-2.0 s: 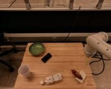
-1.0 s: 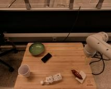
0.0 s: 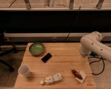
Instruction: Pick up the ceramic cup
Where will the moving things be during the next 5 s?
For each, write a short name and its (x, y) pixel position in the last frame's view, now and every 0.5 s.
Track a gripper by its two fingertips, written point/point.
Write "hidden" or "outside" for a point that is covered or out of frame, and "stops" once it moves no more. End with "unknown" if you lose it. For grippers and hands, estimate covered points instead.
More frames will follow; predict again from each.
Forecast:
robot's right gripper: (82, 64)/(78, 52) (80, 64)/(75, 52) (78, 64)/(72, 51) (75, 63)/(68, 52) (72, 63)/(64, 52) (69, 62)/(59, 52) (65, 62)/(55, 53) (60, 60)/(49, 53) (57, 60)/(46, 53) (55, 60)/(43, 54) (51, 60)/(39, 55)

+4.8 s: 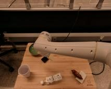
robot's right gripper: (52, 60)/(40, 54) (49, 61)/(36, 56) (46, 61)/(35, 57) (44, 61)/(33, 58) (41, 61)/(33, 59) (42, 63)/(30, 59) (41, 64)/(28, 61) (41, 65)/(28, 62) (40, 66)/(27, 64) (40, 68)/(26, 66) (39, 70)/(25, 69)

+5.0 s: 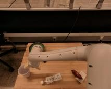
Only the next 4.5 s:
translucent plastic cup: (24, 71) (24, 71) (25, 71) (26, 69) (27, 68) (27, 67) (27, 66) (27, 65) stops
robot's right gripper: (39, 70)/(25, 69) (37, 71)/(24, 71) (33, 72)/(27, 72) (32, 71)/(29, 71) (33, 70)/(30, 70) (33, 68)/(30, 69) (33, 67)/(30, 68) (34, 67)/(30, 67) (34, 66)/(30, 66) (34, 65)/(30, 66)

